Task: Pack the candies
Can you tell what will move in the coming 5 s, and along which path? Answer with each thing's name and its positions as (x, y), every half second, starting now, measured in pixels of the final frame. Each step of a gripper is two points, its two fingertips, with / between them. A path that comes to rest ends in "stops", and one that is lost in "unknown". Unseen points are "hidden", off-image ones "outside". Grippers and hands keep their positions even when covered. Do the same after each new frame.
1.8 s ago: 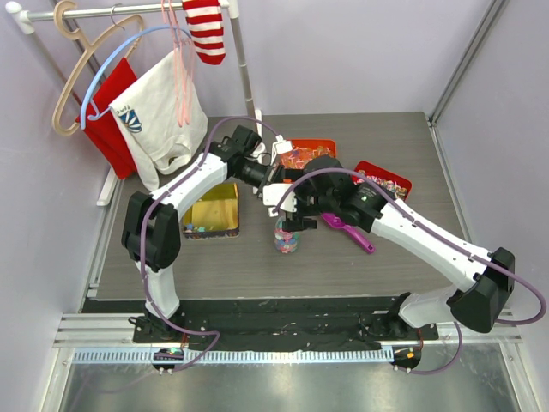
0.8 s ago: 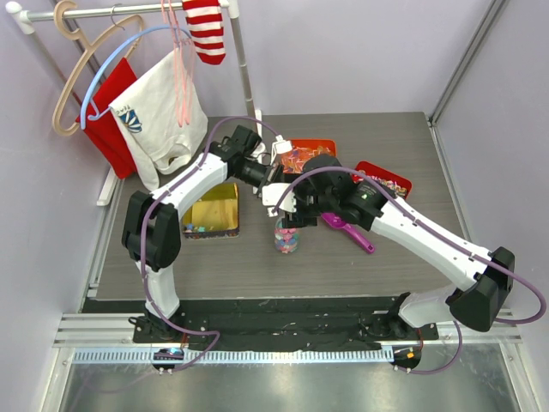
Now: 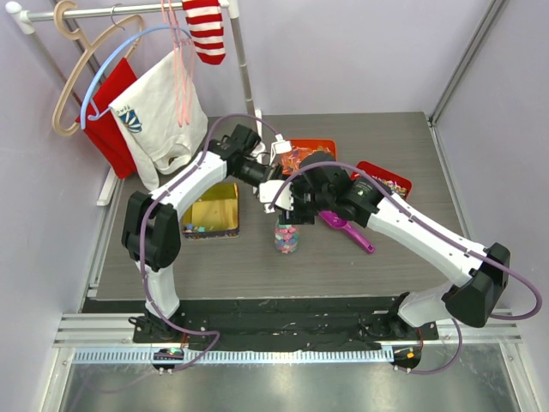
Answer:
red jar lid: hidden hidden (306, 199) (302, 200) (299, 202) (302, 201) (305, 203) (305, 210) (301, 217) (294, 223) (294, 224)
robot's left gripper: (293, 211)/(293, 212) (279, 189)/(284, 199) (258, 222)/(269, 240) (270, 212)/(281, 235) (276, 222)/(285, 244) (286, 230)/(294, 252) (289, 230)/(298, 254) stops
robot's right gripper: (291, 213)/(291, 189) (298, 214)/(299, 191) (305, 210)/(309, 187) (300, 213)/(304, 191) (298, 211)/(302, 191) (301, 210)/(305, 190) (303, 210)/(307, 190) (304, 219)/(307, 200) (297, 228)/(297, 209) (292, 232)/(292, 214) (293, 233)/(293, 215)

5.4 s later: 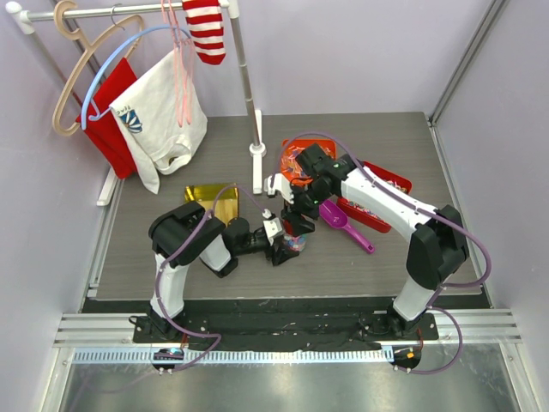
robot's right gripper: (294, 234)/(294, 216) (291, 231)/(295, 214) (287, 226)/(296, 211) (285, 229)/(299, 208) (286, 234)/(296, 211) (287, 214)/(296, 193) (282, 209)/(285, 203) (288, 211)/(289, 206) (292, 211)/(293, 211) (303, 218)/(303, 218) (311, 229)/(311, 226)

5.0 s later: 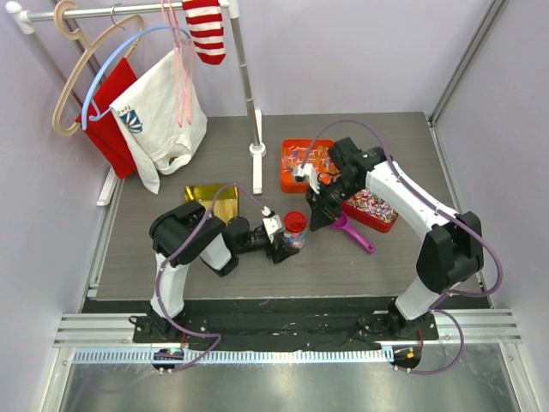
robot's right gripper: (311, 229)/(311, 226) (290, 213)/(292, 203) (286, 215)/(286, 213) (294, 214)/(294, 213) (308, 230)/(308, 229) (298, 212)/(299, 205) (286, 218)/(287, 211) (290, 215)/(290, 213) (305, 221)/(305, 220) (305, 224)/(306, 222) (284, 217)/(285, 211)

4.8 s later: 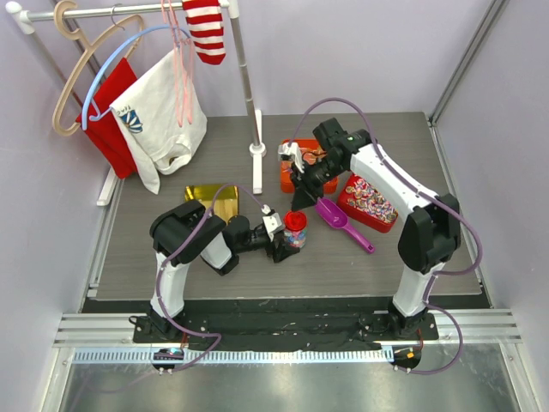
robot's right gripper: (291, 211)/(292, 205) (282, 217)/(282, 214) (288, 215)/(288, 213) (293, 215)/(293, 211) (293, 214)/(294, 212) (301, 217)/(301, 216) (307, 239)/(307, 237) (301, 222)/(302, 214) (289, 215)/(289, 209) (290, 213)/(290, 212) (294, 215)/(294, 214)

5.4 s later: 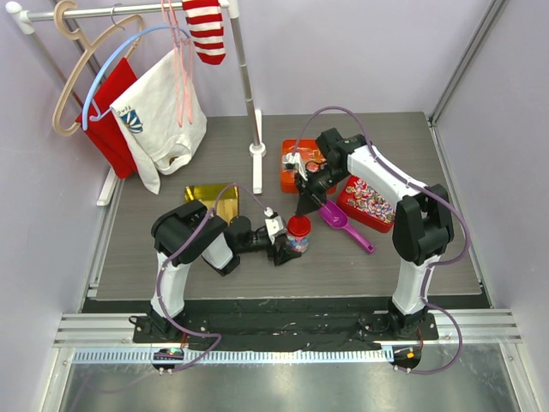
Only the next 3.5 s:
robot's left gripper: (294, 232)/(300, 252) (296, 236)/(301, 255) (297, 236)/(302, 256) (291, 229)/(299, 247) (292, 232)/(298, 257) (289, 229)/(295, 256) (274, 215)/(279, 245) (250, 181)/(258, 211)
robot's right gripper: (297, 217)/(297, 216) (302, 222)/(301, 220) (306, 225)/(306, 223) (317, 230)/(317, 224) (322, 219)/(324, 204) (328, 220)/(330, 201) (337, 226)/(346, 201) (343, 216)/(360, 188)

